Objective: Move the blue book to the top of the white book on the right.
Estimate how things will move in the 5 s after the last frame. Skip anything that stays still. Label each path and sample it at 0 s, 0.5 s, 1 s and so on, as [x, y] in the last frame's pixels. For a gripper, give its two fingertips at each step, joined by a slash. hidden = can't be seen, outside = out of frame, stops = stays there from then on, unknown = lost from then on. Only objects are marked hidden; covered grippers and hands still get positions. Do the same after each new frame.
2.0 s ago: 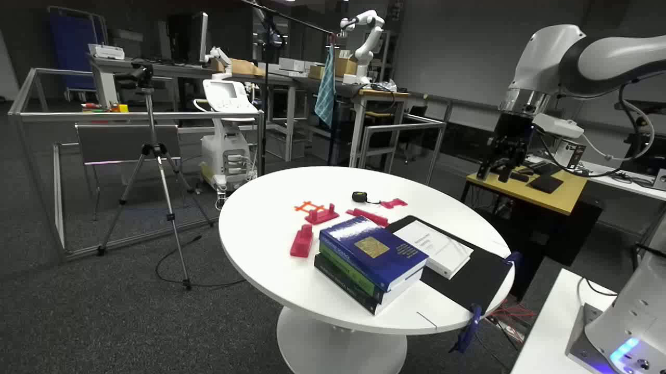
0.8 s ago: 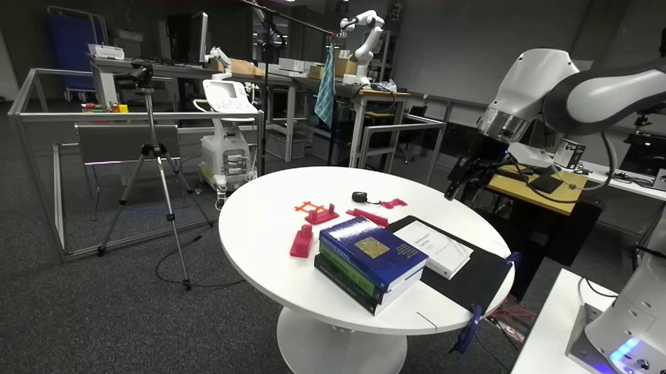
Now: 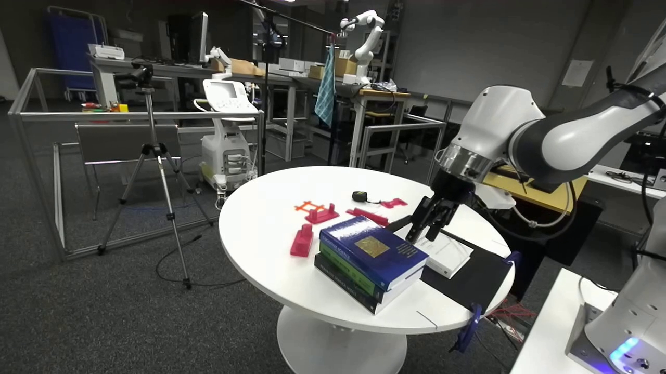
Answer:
gripper: [427, 239]/[409, 242] [401, 237]/[385, 247] [392, 239]/[375, 251] [390, 234]/[373, 243] [383, 231]/[365, 238] [374, 255]/[355, 265] [365, 270]/[347, 283] [358, 267]/[340, 279] [355, 258]/[337, 268] [355, 262]/[337, 272] [354, 263]/[334, 273]

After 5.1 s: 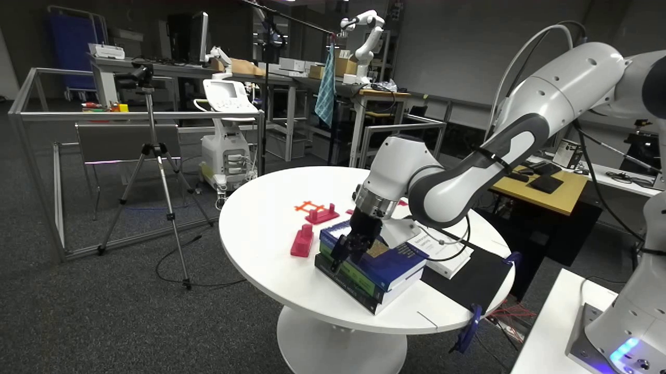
blue book: [373, 250] [375, 249] [375, 249] [375, 249] [375, 249] [377, 248] [382, 246] stops
gripper: [353, 262]/[334, 272] [352, 251]/[331, 257] [355, 241]/[333, 246] [351, 253]/[330, 261] [352, 260]/[330, 269] [354, 252]/[331, 259] [358, 247]/[334, 251] [363, 246]/[339, 251] [368, 249]/[343, 254] [360, 246]/[333, 252] [373, 212]/[346, 214]

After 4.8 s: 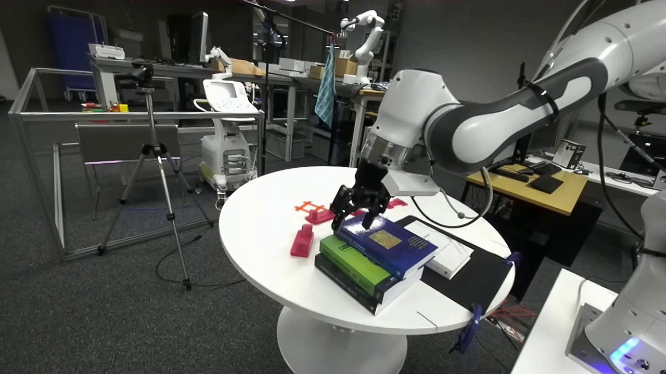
gripper: [363, 226]/[336, 230] [392, 189]/[366, 192] [417, 163]/[395, 168] [421, 154]/[402, 155] [420, 154]/[401, 154] [419, 160]/[400, 160] [421, 165]/[402, 163] [421, 170]/[408, 168] [419, 176]/[407, 171] [419, 189]/[406, 185] [417, 191]/[404, 187]

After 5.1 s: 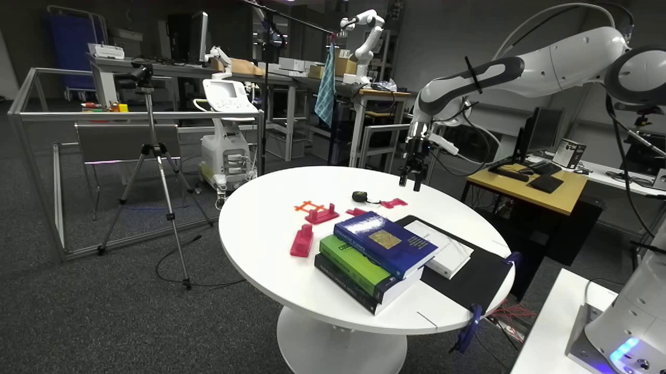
gripper: [416, 192]/[403, 188] [410, 207]/[396, 202] [420, 219]/[407, 214] [422, 218]/[409, 213] [419, 218]/[408, 212] [419, 215]/[415, 202] [411, 224]/[408, 209] [403, 236]/[400, 223] [402, 239]/[399, 226] [407, 234]/[404, 218] [406, 235]/[402, 220]

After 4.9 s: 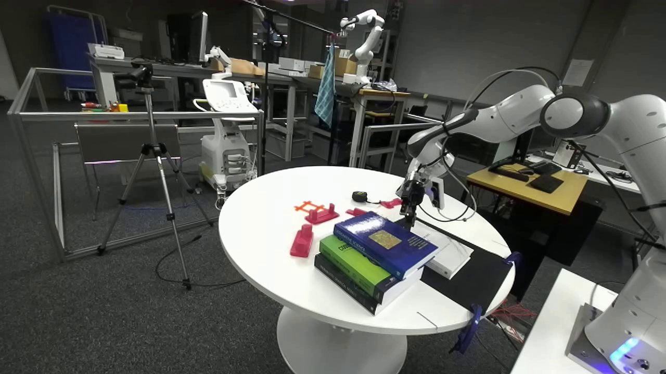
gripper: [407, 233]/[403, 217] [400, 241]/[395, 226] [395, 242]/[390, 227] [393, 242]/[390, 231] [393, 239]/[390, 230] [393, 237]/[391, 228] [396, 228]/[394, 219] [402, 219]/[402, 209] [404, 221]/[404, 209] [406, 223]/[405, 215] [407, 224]/[406, 217]

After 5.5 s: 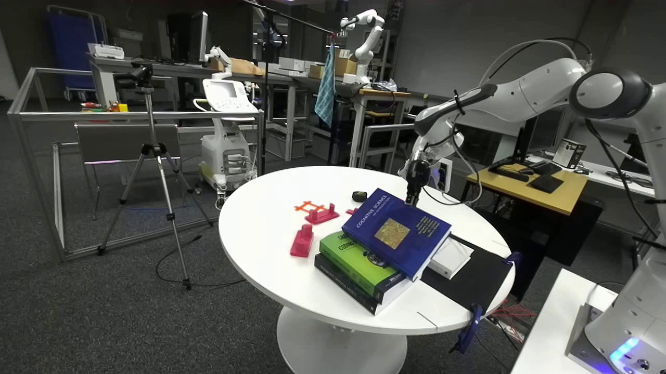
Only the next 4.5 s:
blue book: [395, 233] [399, 228] [410, 229] [418, 221] [423, 218] [428, 217] [432, 219] [435, 224] [437, 229] [434, 232]
gripper: [409, 214]/[409, 207] [412, 209]/[411, 202] [421, 209]/[421, 202] [431, 203]/[431, 196] [434, 199]/[434, 192] [440, 199]/[439, 192] [445, 198]/[445, 191] [448, 205]/[447, 199] [446, 208]/[445, 203] [444, 212]/[444, 207]

